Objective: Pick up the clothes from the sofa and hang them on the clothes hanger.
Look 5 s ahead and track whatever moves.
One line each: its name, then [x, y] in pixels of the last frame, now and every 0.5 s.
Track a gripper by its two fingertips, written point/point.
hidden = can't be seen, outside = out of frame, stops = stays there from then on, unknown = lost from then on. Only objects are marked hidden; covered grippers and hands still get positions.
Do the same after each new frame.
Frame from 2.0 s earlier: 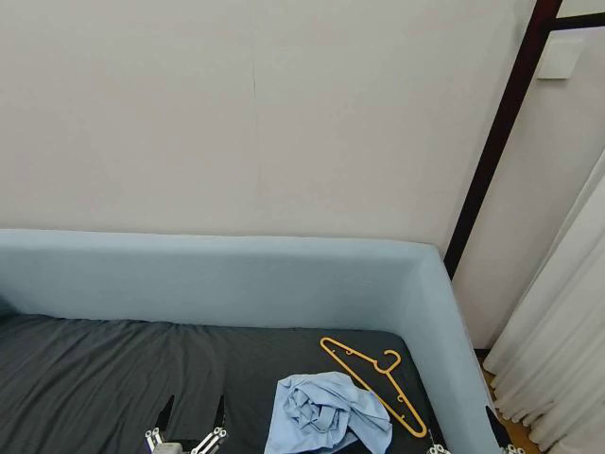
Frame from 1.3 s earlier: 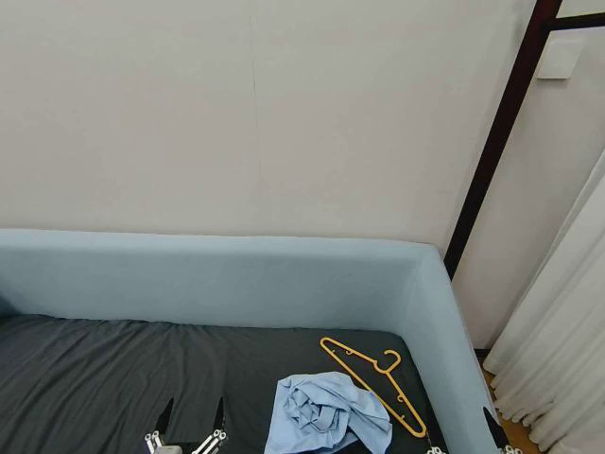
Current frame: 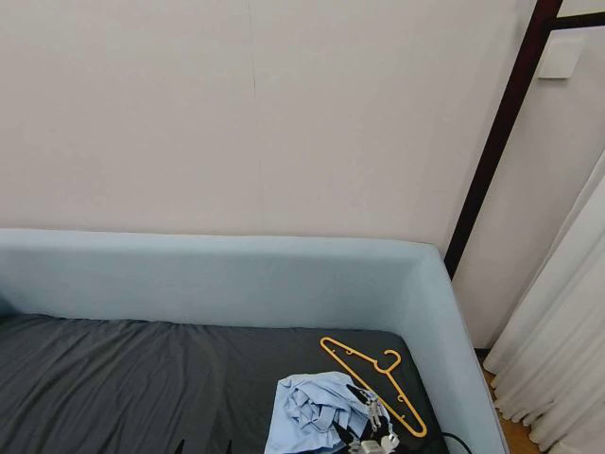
light blue shirt: [325, 415] [325, 415] [324, 414] [323, 413] [321, 410] [319, 407] [317, 404] [320, 402] [324, 400] stops
robot's left gripper: [183, 444]/[227, 443] [175, 442]/[220, 440] [171, 438]/[216, 436] [170, 439]/[215, 437] [170, 442]/[215, 440] [176, 438]/[220, 437] [196, 416]/[239, 423] [225, 375]/[265, 389] [211, 310]/[246, 327] [284, 303]/[300, 336] [315, 305]/[320, 339]
robot's right gripper: [350, 388]/[336, 421] [345, 390]/[337, 421] [338, 386]/[331, 416] [323, 380]/[315, 404] [322, 393]/[320, 401] [321, 393]/[321, 393] [335, 349]/[335, 349] [358, 326]/[358, 326] [360, 331]/[360, 331] [362, 341]/[361, 341] [364, 342]/[364, 342]

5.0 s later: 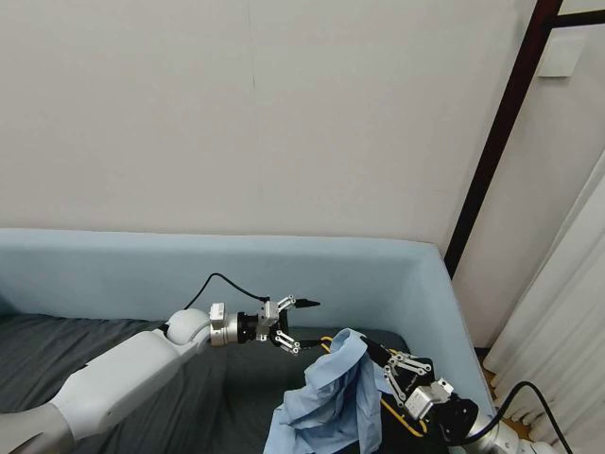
light blue shirt: [327, 401] [327, 402] [327, 402] [327, 400] [327, 395] [323, 383] stops
robot's left gripper: [315, 305]/[320, 339] [338, 321]/[340, 345] [351, 335]/[350, 356] [357, 344]/[357, 344] [339, 311]/[339, 311] [321, 268]/[321, 268] [299, 263]/[299, 264] [300, 279]/[300, 279] [301, 280]/[302, 280] [298, 279]/[298, 279] [295, 281]/[295, 281]
robot's right gripper: [364, 342]/[364, 342] [367, 341]/[367, 341] [364, 346]/[364, 346] [367, 343]/[367, 344] [379, 335]/[375, 341] [411, 340]/[387, 360] [384, 417]/[345, 422] [332, 438]/[299, 445] [326, 437]/[297, 441] [313, 428]/[288, 428] [303, 428]/[292, 428]

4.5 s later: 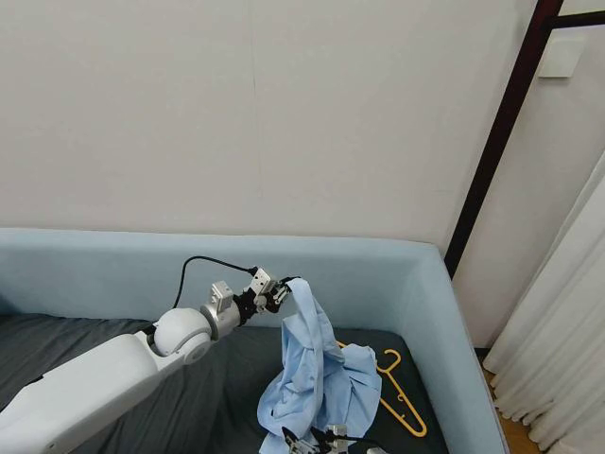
light blue shirt: [318, 384] [318, 383] [319, 381] [336, 332] [314, 289] [293, 289] [277, 289] [300, 311] [302, 354] [279, 395] [284, 388]
robot's left gripper: [298, 279]/[298, 279] [295, 281]/[295, 281] [287, 286]/[287, 286] [257, 247]/[257, 248] [222, 216]/[222, 216] [193, 186]/[193, 186] [199, 186]/[200, 186] [178, 185]/[178, 185] [187, 234]/[188, 234] [235, 304]/[235, 304] [229, 296]/[229, 296]
robot's right gripper: [313, 428]/[288, 428] [303, 428]/[292, 428] [307, 417]/[307, 417] [370, 322]/[370, 322] [388, 236]/[388, 236] [339, 175]/[339, 175] [367, 185]/[367, 185] [427, 214]/[427, 214] [420, 270]/[420, 270] [340, 326]/[339, 326] [342, 304]/[342, 304]

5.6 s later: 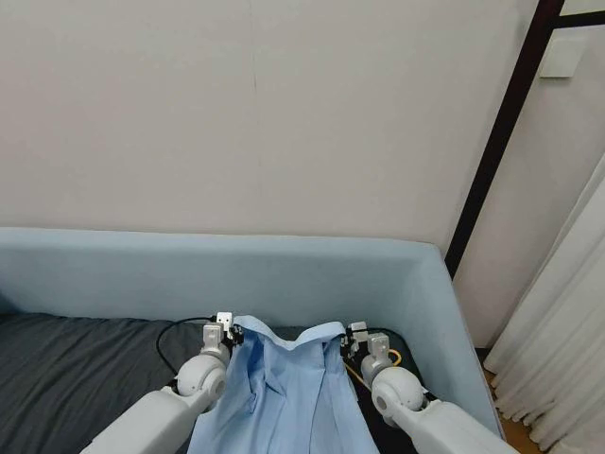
orange clothes hanger: [375, 381] [375, 381] [375, 381] [375, 381] [375, 381] [375, 381] [376, 381] [379, 379] [386, 371] [387, 356] [372, 351]
robot's left gripper: [235, 322]/[236, 322] [236, 329]/[236, 329] [229, 326]/[229, 326] [224, 323]/[224, 323] [221, 327]/[221, 327] [223, 327]/[223, 327] [225, 326]/[225, 326] [225, 325]/[226, 325] [225, 324]/[225, 324] stops
robot's right gripper: [342, 331]/[342, 331] [343, 337]/[340, 337] [360, 340]/[343, 349] [383, 345]/[357, 352] [400, 365]/[373, 370] [409, 372]/[383, 375] [406, 379]/[387, 381] [398, 379]/[394, 379] [404, 372]/[402, 372] [408, 355]/[406, 356] [398, 343]/[396, 344]

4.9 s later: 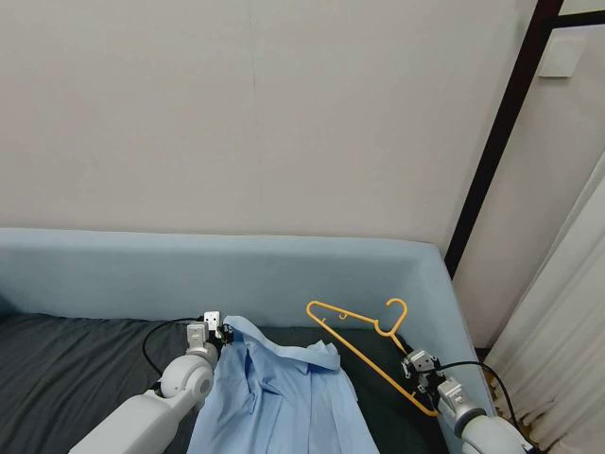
light blue shirt: [281, 401] [281, 398] [282, 398] [283, 398] [284, 397] [288, 396] [292, 395] [297, 394] [298, 390] [297, 385] [295, 381]
orange clothes hanger: [377, 347] [354, 365] [325, 390] [319, 385] [319, 375] [318, 368] [316, 360] [321, 350] [328, 337] [335, 326] [337, 317]
robot's left gripper: [227, 322]/[227, 322] [232, 312]/[232, 312] [243, 314]/[244, 314] [253, 317]/[253, 317] [261, 317]/[261, 317] [287, 323]/[287, 323] [298, 316]/[299, 316] [309, 322]/[310, 322] [308, 327]/[316, 330] [297, 327]/[324, 337] [291, 323]/[326, 340]
robot's right gripper: [399, 343]/[398, 344] [382, 360]/[381, 361] [358, 391]/[357, 393] [347, 384]/[346, 386] [352, 376]/[350, 377] [354, 360]/[353, 362] [347, 355]/[346, 356] [344, 343]/[343, 345] [348, 331]/[347, 332] [354, 319]/[352, 321] [357, 308]/[356, 309]

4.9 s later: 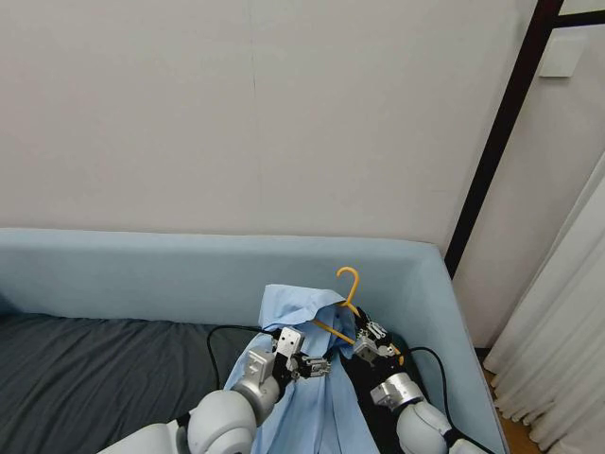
light blue shirt: [296, 381] [289, 378] [286, 380] stops
orange clothes hanger: [338, 319] [334, 312] [321, 311] [316, 313] [316, 316] [315, 318] [311, 318] [308, 319] [304, 315] [304, 312] [308, 311]
robot's left gripper: [295, 329]/[330, 346] [253, 275]/[284, 298] [238, 275]/[253, 307] [249, 272]/[256, 300] [273, 285]/[273, 310] [281, 289]/[281, 310] [279, 314]/[278, 320] [277, 320]/[277, 322] [277, 315]/[276, 317] [274, 309]/[274, 312] [279, 311]/[279, 313]
robot's right gripper: [358, 310]/[356, 311] [352, 303]/[351, 304] [338, 303]/[337, 305] [333, 306]/[331, 307] [334, 307]/[333, 309] [332, 310]/[331, 311] [328, 309]/[327, 310] [327, 314]/[326, 316] [339, 309]/[327, 323] [372, 324]/[345, 347] [372, 363]/[343, 378]

